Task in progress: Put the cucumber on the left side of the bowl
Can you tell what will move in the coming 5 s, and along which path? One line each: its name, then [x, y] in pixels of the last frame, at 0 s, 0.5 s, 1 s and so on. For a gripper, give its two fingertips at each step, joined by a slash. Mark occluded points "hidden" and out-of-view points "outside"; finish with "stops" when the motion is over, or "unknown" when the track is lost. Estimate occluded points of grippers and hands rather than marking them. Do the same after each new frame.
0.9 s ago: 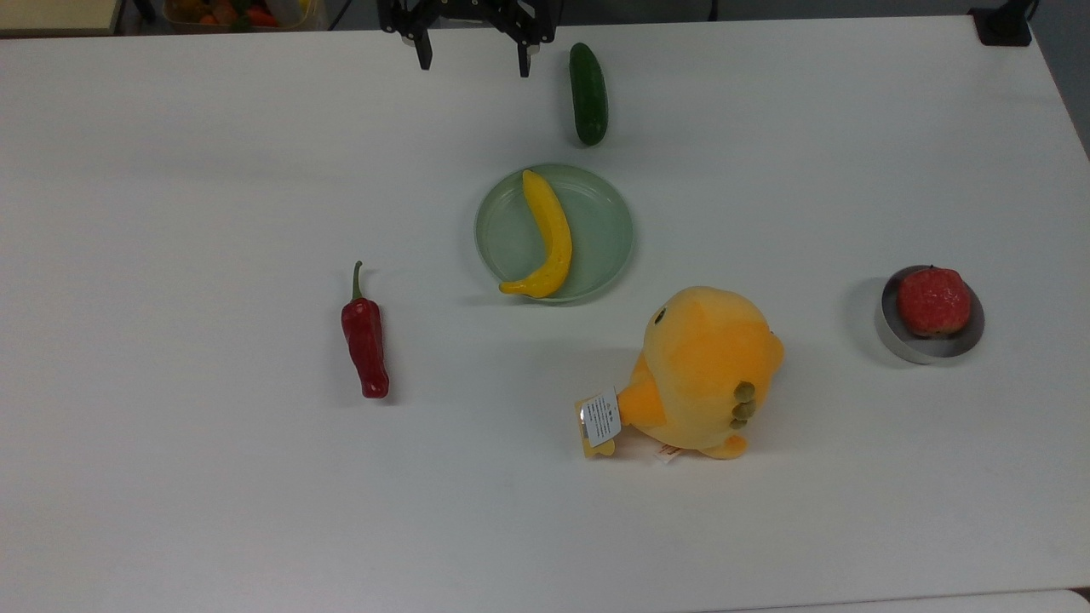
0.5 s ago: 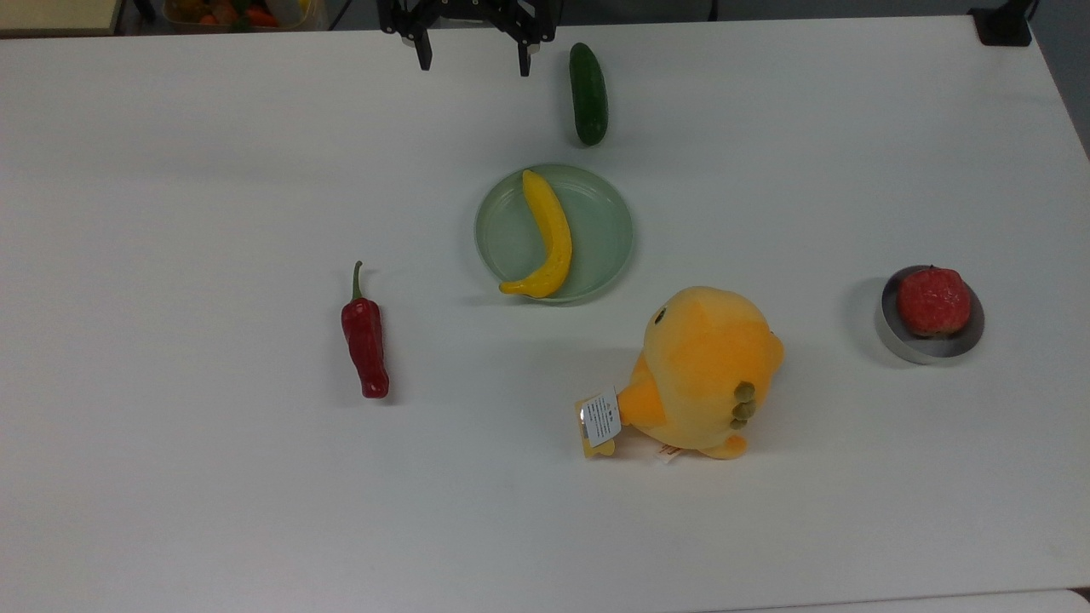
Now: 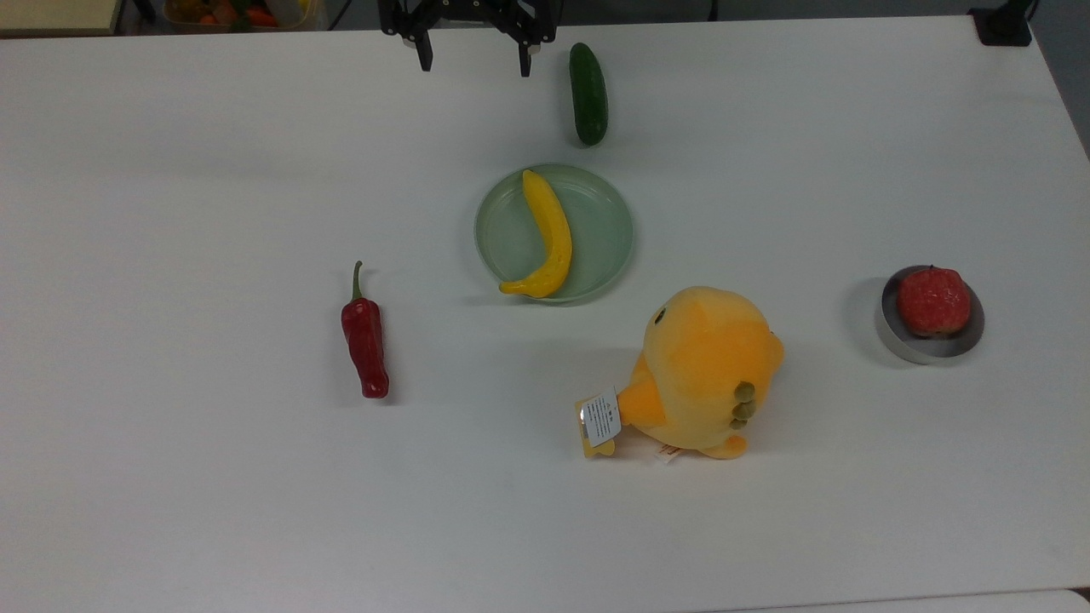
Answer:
green cucumber: [588, 94] [588, 94] [588, 94] [588, 94] [588, 94] [588, 94] [597, 102] [628, 116] [734, 131] [873, 157] [967, 194]
gripper: [431, 64]/[521, 69] [460, 54]/[546, 57] [516, 42]/[591, 40] [532, 70]/[602, 65] [550, 82]/[616, 79] [565, 107]/[623, 103] [577, 116]/[609, 113] [603, 131]/[637, 130] [718, 158]/[760, 157] [863, 164]/[909, 157] [945, 227]/[991, 218]

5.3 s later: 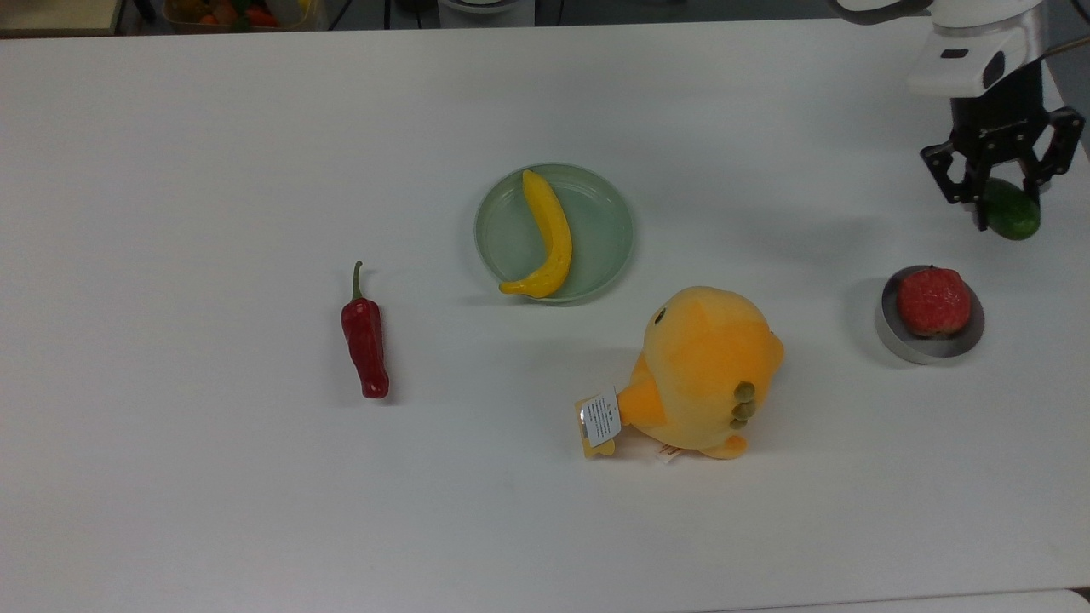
green cucumber: [1000, 203] [1023, 231] [1019, 250] [1010, 264] [1065, 276] [1086, 282] [1073, 283] [1079, 280] [1088, 276] [1081, 277] [1079, 278]
gripper: [985, 227]/[1031, 215] [1010, 253]/[1056, 239] [1008, 270]/[1051, 256] [1002, 282]/[1046, 268] [987, 283]/[1058, 260] [980, 289]/[1051, 267] [983, 289]/[1054, 267] [960, 287]/[1051, 262] [782, 212]/[873, 208] [625, 83]/[707, 84] [451, 73]/[536, 90]

